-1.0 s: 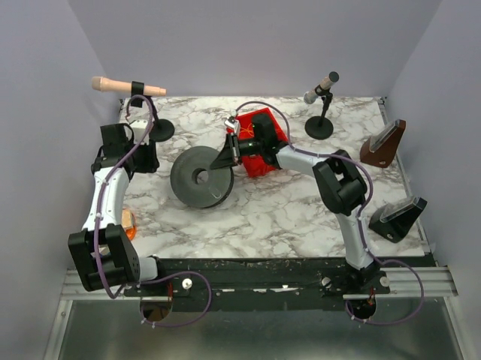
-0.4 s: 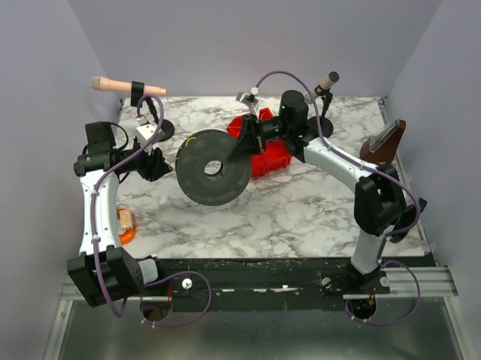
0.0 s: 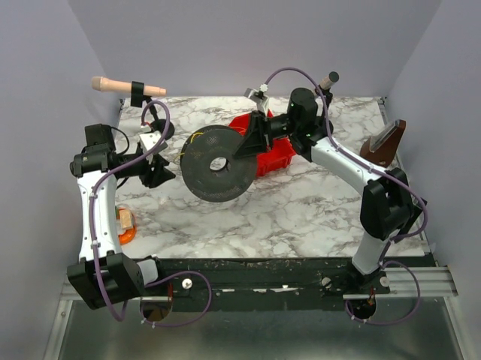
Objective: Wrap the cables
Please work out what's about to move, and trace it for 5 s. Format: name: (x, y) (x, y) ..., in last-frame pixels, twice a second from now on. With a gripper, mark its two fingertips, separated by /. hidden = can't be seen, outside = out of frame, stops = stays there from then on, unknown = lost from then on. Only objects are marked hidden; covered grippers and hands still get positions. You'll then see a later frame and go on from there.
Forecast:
dark grey cable spool: (218, 164) (218, 162) (217, 157) (212, 137) (214, 126) (205, 139) (198, 157) (201, 166) (205, 171) (207, 177) (208, 177)
robot's left gripper: (170, 164)/(177, 176) (176, 156)/(182, 166) (181, 169)/(181, 169) (194, 177)/(194, 177) (199, 160)/(199, 160) (189, 166)/(189, 166) (184, 184)/(184, 184) stops
robot's right gripper: (233, 157)/(233, 157) (235, 156)/(235, 156) (234, 150)/(234, 150) (226, 129)/(226, 129) (226, 115)/(226, 115) (211, 123)/(211, 123) (196, 142)/(198, 144) (204, 161)/(214, 168) (208, 154)/(220, 146) (212, 169)/(221, 158) (205, 162)/(205, 139)

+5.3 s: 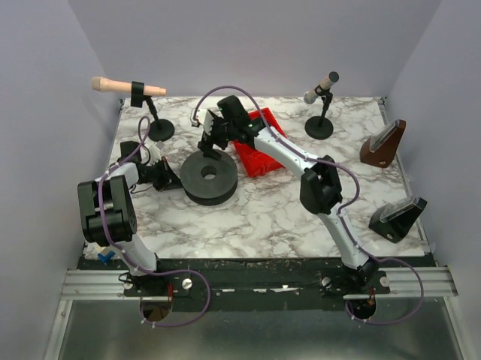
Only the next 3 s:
robot's left gripper: (186, 184)/(186, 184) (189, 186)/(190, 186) (181, 186)/(189, 184) (171, 181)/(180, 181) (156, 162)/(174, 166) (134, 166)/(159, 162) (132, 170)/(157, 164)
robot's right gripper: (202, 156)/(207, 134) (208, 164)/(214, 144) (214, 168)/(222, 151) (210, 156)/(219, 137) (242, 138)/(261, 118) (309, 161)/(334, 157) (329, 171)/(355, 173)

